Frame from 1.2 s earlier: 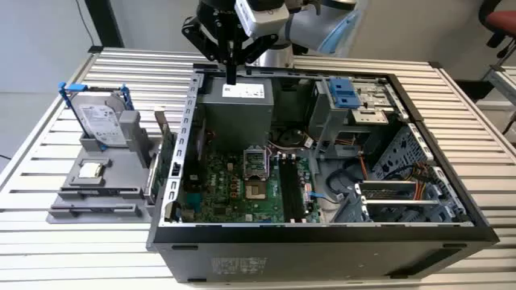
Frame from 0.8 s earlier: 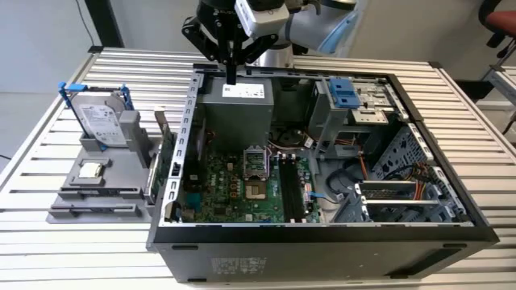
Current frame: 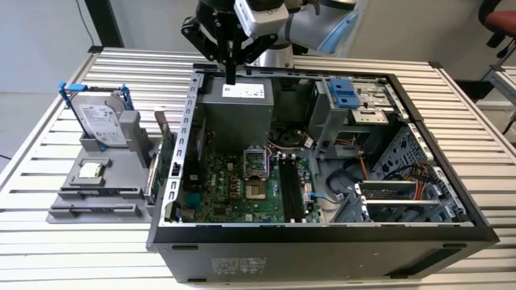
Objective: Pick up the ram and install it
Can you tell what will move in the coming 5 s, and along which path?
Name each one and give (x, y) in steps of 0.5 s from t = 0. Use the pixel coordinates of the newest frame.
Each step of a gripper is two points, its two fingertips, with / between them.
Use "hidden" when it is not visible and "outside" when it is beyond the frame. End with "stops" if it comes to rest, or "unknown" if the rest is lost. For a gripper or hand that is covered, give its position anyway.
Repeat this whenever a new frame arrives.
gripper: (232, 81)/(232, 81) (228, 81)/(228, 81) (223, 80)/(223, 80) (220, 80)/(220, 80) (215, 80)/(215, 80) (209, 80)/(209, 80) (203, 80)/(203, 80) (197, 80)/(197, 80) (190, 79)/(190, 79) (184, 79)/(184, 79) (177, 79)/(177, 79)

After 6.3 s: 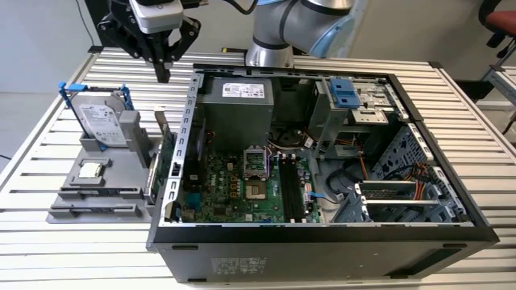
gripper: (165, 78)/(165, 78) (161, 78)/(161, 78) (157, 78)/(157, 78) (152, 78)/(152, 78) (147, 78)/(147, 78) (142, 78)/(142, 78) (136, 77)/(136, 77) (130, 77)/(130, 77) (126, 77)/(126, 77) (122, 77)/(122, 77) (117, 77)/(117, 77)

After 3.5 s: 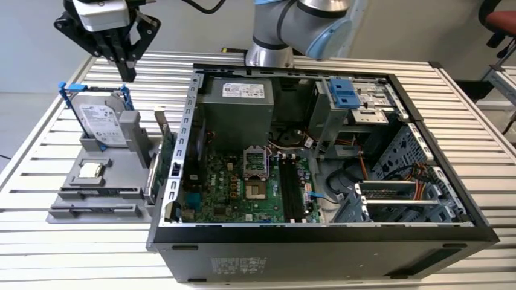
gripper: (130, 77)/(130, 77) (126, 77)/(126, 77) (122, 77)/(122, 77) (117, 77)/(117, 77) (112, 76)/(112, 76) (108, 76)/(108, 76) (102, 76)/(102, 76) (95, 76)/(95, 76) (88, 76)/(88, 76) (81, 75)/(81, 75) (77, 75)/(77, 75)

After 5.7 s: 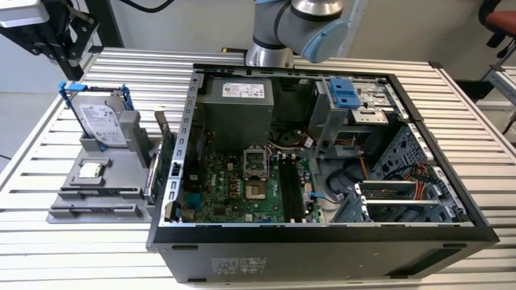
gripper: (76, 75)/(76, 75) (75, 78)/(75, 78) (72, 84)/(72, 84) (68, 89)/(68, 89) (64, 95)/(64, 95) (60, 101)/(60, 101) (56, 106)/(56, 106) (51, 114)/(51, 114) (47, 121)/(47, 121) (44, 127)/(44, 127) (43, 127)/(43, 127)

